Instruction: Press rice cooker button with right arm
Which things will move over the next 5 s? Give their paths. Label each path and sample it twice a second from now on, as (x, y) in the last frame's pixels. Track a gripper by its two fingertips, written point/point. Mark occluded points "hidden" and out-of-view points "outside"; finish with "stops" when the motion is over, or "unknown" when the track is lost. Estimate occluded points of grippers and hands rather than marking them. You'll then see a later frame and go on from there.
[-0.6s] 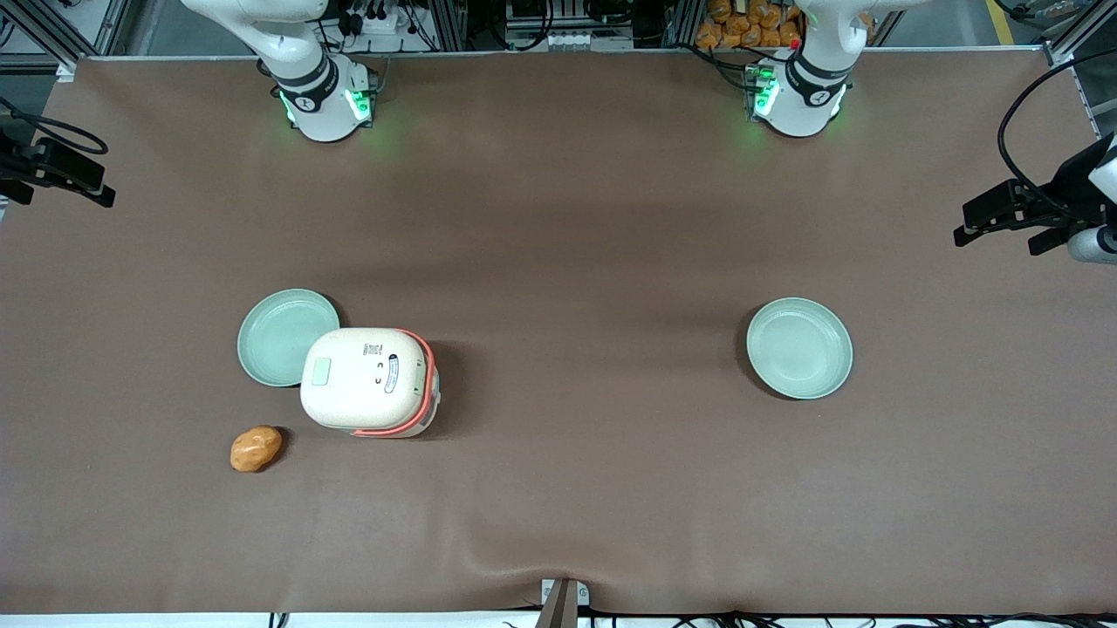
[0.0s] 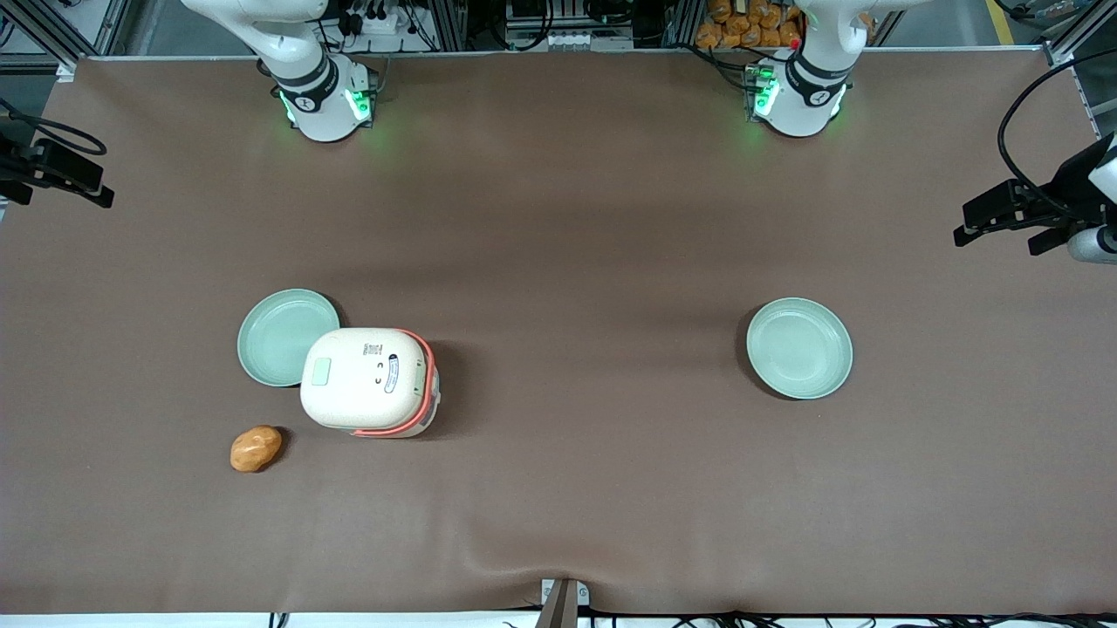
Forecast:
white rice cooker lid: (363, 377) (363, 377) (363, 377) (363, 377) (363, 377) (363, 377) (363, 377) (361, 375) (381, 365) (388, 361) (389, 361)
gripper: (38, 201)/(112, 203) (100, 257)/(168, 256) (205, 338)/(260, 336) (277, 377)/(285, 377) (302, 374)/(302, 374) (316, 371)/(317, 371) (321, 373)/(322, 373) (317, 370)/(317, 370) (258, 337)/(273, 337) (140, 308)/(198, 306) (76, 228)/(145, 225)

